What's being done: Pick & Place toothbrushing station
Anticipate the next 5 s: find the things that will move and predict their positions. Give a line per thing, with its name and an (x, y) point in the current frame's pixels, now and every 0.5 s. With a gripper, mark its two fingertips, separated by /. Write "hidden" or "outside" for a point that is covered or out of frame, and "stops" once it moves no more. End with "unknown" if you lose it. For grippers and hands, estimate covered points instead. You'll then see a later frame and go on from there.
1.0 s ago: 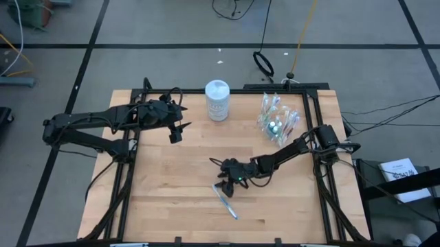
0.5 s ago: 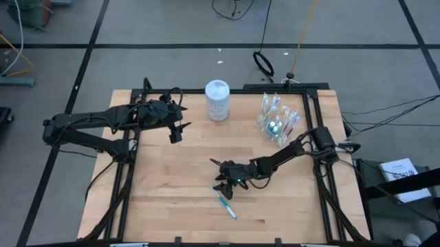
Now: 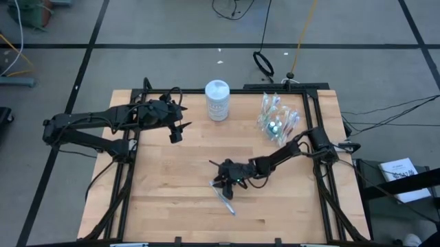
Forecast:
blue and white toothbrush: (222, 198) (233, 190) (260, 150) (284, 129) (286, 126) (285, 126) stops
robot's left gripper: (188, 109)/(191, 122) (188, 109)/(191, 122) (188, 109)/(191, 122) (188, 109)/(191, 122) (188, 109)/(191, 122) (187, 109)/(192, 122) (187, 109)/(192, 122) (186, 107)/(191, 119) (170, 99)/(177, 111) (175, 118)/(176, 132) (180, 129)/(179, 143)
robot's right gripper: (213, 186)/(214, 181) (222, 177)/(222, 177) (262, 136)/(262, 136) (289, 112)/(289, 112) (290, 113)/(290, 113) (285, 115)/(286, 115) (285, 120)/(285, 120) (282, 122)/(286, 119) (277, 133)/(280, 126) (287, 161)/(285, 155) (286, 172)/(283, 167)

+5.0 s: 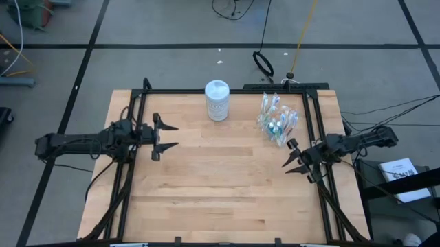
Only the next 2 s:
robot's left gripper: (180, 129)/(179, 143) (176, 137)/(174, 151) (177, 138)/(175, 152) (176, 137)/(175, 150) (174, 133)/(175, 146)

